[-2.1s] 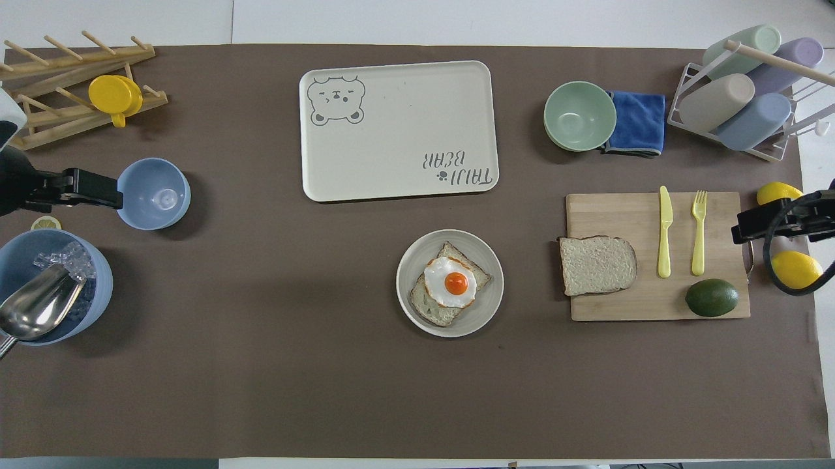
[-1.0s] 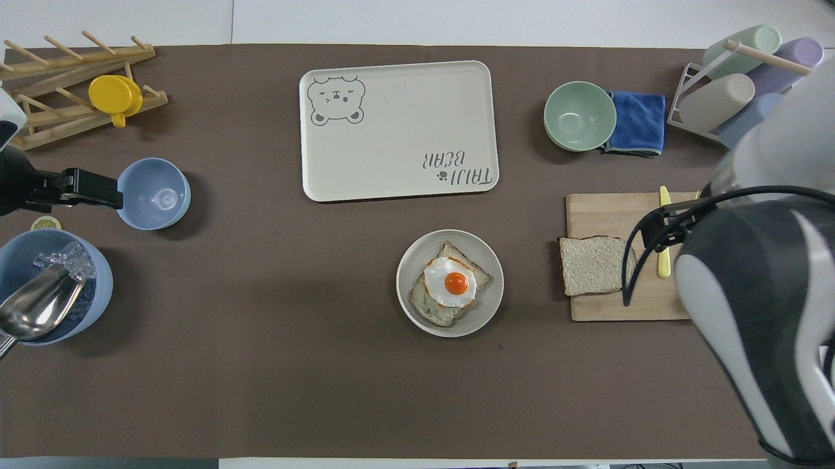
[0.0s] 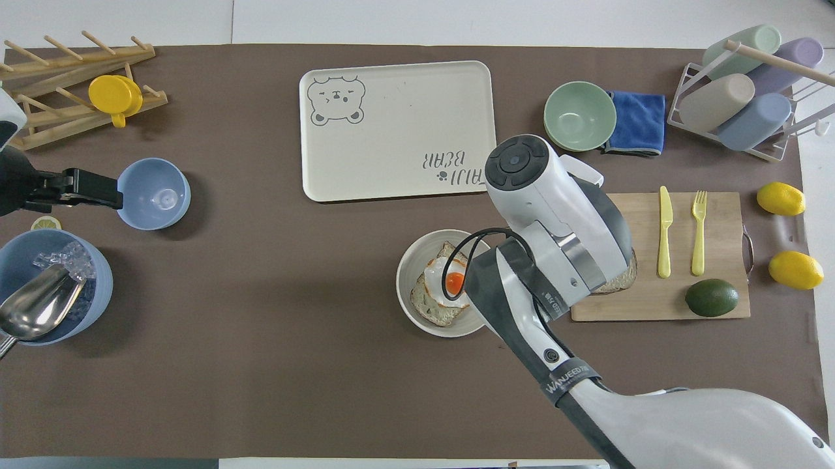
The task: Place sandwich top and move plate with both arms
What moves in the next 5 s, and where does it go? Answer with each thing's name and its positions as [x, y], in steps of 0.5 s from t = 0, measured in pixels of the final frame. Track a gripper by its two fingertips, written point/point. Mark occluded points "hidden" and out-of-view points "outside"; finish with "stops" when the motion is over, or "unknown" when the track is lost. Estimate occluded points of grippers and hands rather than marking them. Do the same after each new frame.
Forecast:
plain bread slice: [596, 264] hidden hidden hidden hidden hidden hidden hidden [481, 272] [463, 272] [453, 277]
robot's left gripper: [114, 199]/[46, 203] [115, 199]/[48, 203] [118, 199]/[50, 203] [117, 199]/[49, 203] [117, 199]/[49, 203] [116, 199]/[49, 203] [113, 199]/[45, 203] [90, 198]/[22, 206] [79, 198]/[11, 207] [77, 202]/[9, 212] [78, 204]/[10, 215]
robot's right gripper: [588, 248]/[536, 254] [601, 266]/[551, 270] [599, 271]/[550, 276] [598, 274]/[552, 278] [595, 277]/[554, 281] [580, 277]/[567, 279] [582, 277]/[577, 277] [549, 271]/[544, 273] [479, 287]/[474, 288] [450, 290]/[445, 291] [428, 296]/[423, 297]

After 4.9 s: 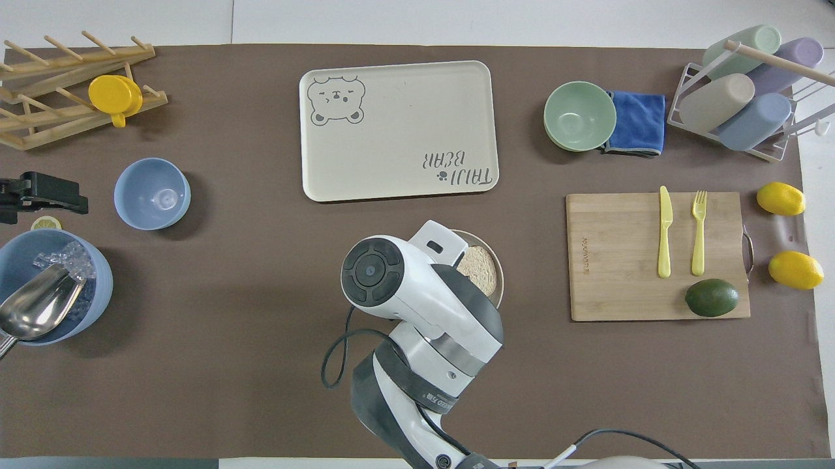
robot's left gripper: [77, 204]/[10, 215] [80, 208]/[13, 218] [86, 213]/[20, 223] [150, 211]/[92, 223] [274, 229]/[222, 239] [358, 263]/[311, 270] [390, 269]/[346, 277] [405, 278]/[362, 285] [410, 283]/[371, 290] [408, 287]/[382, 291] [409, 291]/[391, 294]
robot's right gripper: [436, 295]/[431, 296] [432, 294]/[416, 296] [461, 274]/[414, 277] [604, 227]/[544, 229] [739, 241]/[672, 239] [749, 239]/[681, 238] [767, 229]/[700, 232] [756, 231]/[689, 235] [796, 225]/[726, 224] [826, 217]/[755, 215] [823, 217]/[752, 216]

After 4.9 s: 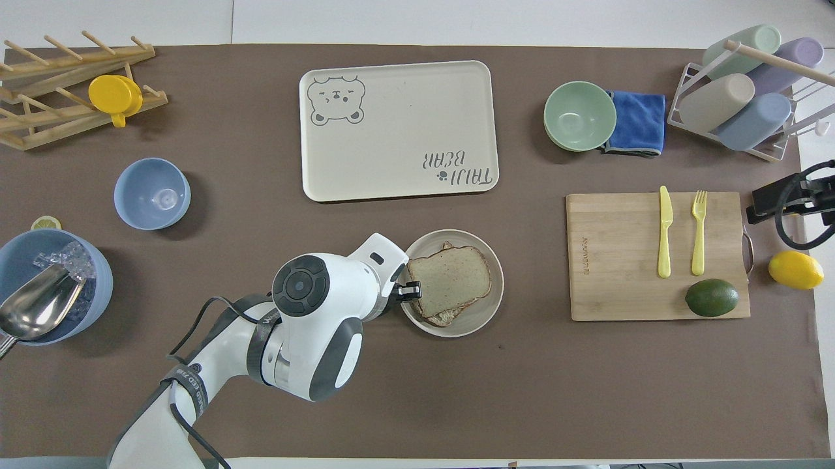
plain bread slice: [450, 279] [450, 280] [444, 263] [409, 194] [394, 139] [393, 112] [400, 115] [402, 119] stops
round white plate: [450, 283] [451, 286] [445, 270] [414, 203] [400, 149] [399, 122] [404, 123] [405, 128] stops
bread slice with fried egg: [449, 284] [450, 286] [443, 271] [410, 205] [396, 151] [396, 124] [402, 125] [403, 129] stops
robot's left gripper: [409, 291]/[390, 294] [403, 291]/[401, 292] [398, 284]/[397, 284] [368, 223]/[367, 224] [337, 160]/[336, 161] [349, 133]/[348, 134] [353, 136]/[352, 137] [359, 143]/[355, 145] [370, 134]/[333, 148] [343, 115]/[302, 133] [251, 96]/[206, 120]

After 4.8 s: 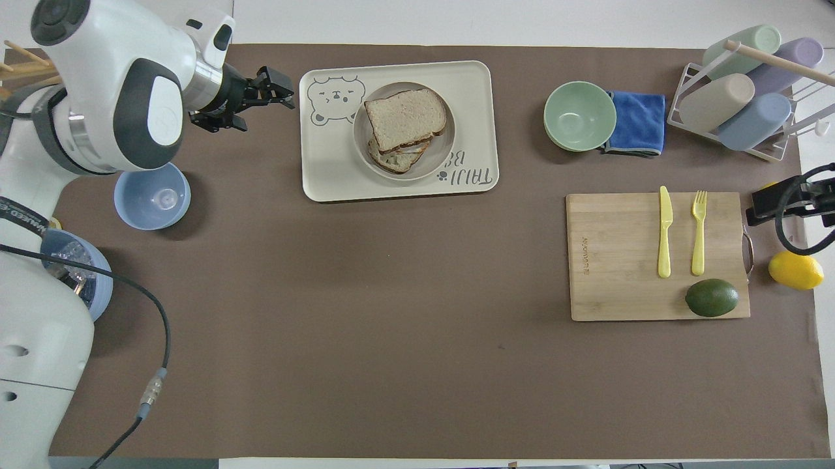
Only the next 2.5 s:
robot's left gripper: [298, 102]/[255, 123] [189, 102]/[137, 125] [94, 133]/[30, 154] [122, 212]/[56, 220] [113, 205]/[40, 207] [116, 198]/[45, 201]

